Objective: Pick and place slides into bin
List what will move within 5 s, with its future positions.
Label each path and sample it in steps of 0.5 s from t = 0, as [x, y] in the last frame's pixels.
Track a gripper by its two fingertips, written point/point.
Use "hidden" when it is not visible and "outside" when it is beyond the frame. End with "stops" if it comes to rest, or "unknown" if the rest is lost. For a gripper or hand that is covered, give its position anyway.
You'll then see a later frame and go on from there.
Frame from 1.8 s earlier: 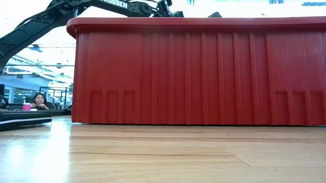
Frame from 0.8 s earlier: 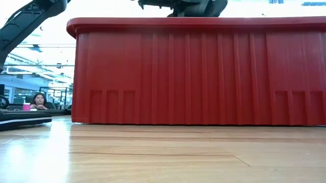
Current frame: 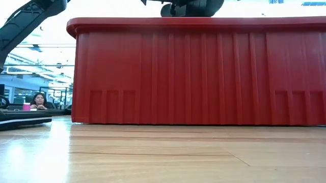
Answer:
black slide sandal: [194, 5] [196, 1] [195, 1] [195, 0] [195, 0] [193, 0] [191, 0] [185, 0] [183, 0] [181, 0] [174, 0]

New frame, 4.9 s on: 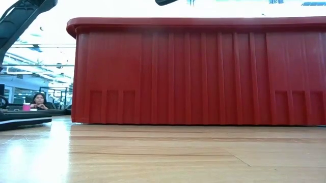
black slide sandal: [173, 0] [175, 0] [177, 0] [178, 0] [186, 0] [193, 0] [207, 0] [234, 0] [259, 0] hidden hidden

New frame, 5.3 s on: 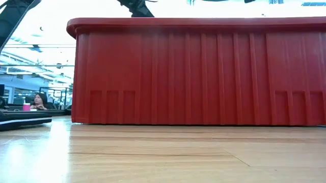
black slide sandal: [216, 0] [224, 6] [226, 11] [225, 11] [223, 10] [220, 10] [221, 11] [225, 15] [229, 19] [226, 17] [219, 12]
right gripper: outside outside [229, 6]/[226, 2] [232, 19]/[228, 15] [229, 14]/[226, 9] [227, 8]/[223, 4] [227, 7]/[224, 3] [232, 11]/[229, 7] [237, 16]/[234, 11] [235, 16]/[232, 11] [228, 13]/[226, 7]

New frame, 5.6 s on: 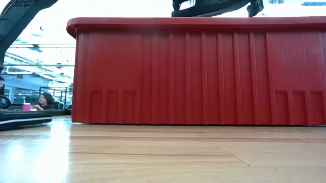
black slide sandal: [211, 6] [203, 3] [195, 2] [174, 0] [177, 2] [179, 5] [181, 5] [179, 3] [177, 4] [179, 4] [185, 4]
right gripper: [220, 9]/[218, 3] [209, 6]/[207, 1] outside outside outside outside outside outside outside outside outside

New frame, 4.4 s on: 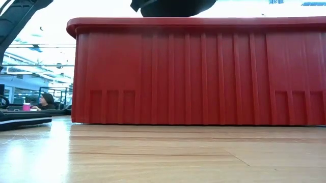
black slide sandal: [178, 4] [182, 3] [198, 8] hidden hidden hidden hidden hidden hidden hidden hidden
right gripper: outside outside outside outside [214, 51]/[211, 48] [211, 62]/[208, 59] [208, 78]/[204, 74] [206, 84]/[203, 81] [205, 90]/[201, 87] [205, 93]/[200, 90] [205, 94]/[200, 91]

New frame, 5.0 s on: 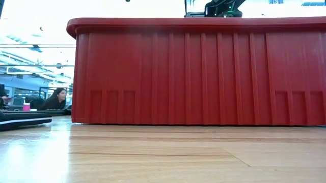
right gripper: [205, 94]/[200, 91] [208, 94]/[196, 90] [214, 76]/[192, 74] [207, 44]/[192, 41] outside outside outside outside outside outside outside

